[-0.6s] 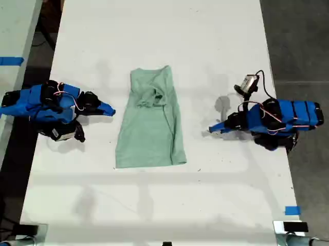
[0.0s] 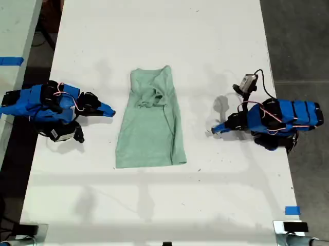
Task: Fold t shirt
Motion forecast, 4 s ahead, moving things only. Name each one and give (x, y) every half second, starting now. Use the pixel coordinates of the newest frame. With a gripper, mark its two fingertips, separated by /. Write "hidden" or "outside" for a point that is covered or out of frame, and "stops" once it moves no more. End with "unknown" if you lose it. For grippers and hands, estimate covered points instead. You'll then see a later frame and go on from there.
green t-shirt: (151, 122) (151, 122) (151, 122) (152, 122) (153, 124) (153, 125) (155, 124) (157, 123) (158, 123)
robot's left gripper: (113, 117)/(113, 117) (102, 126)/(108, 124) (110, 142)/(121, 142) (118, 157)/(128, 157) (126, 163)/(127, 163) (126, 161)/(126, 161) (147, 150)/(147, 150) (155, 154)/(162, 155) (144, 143)/(157, 145)

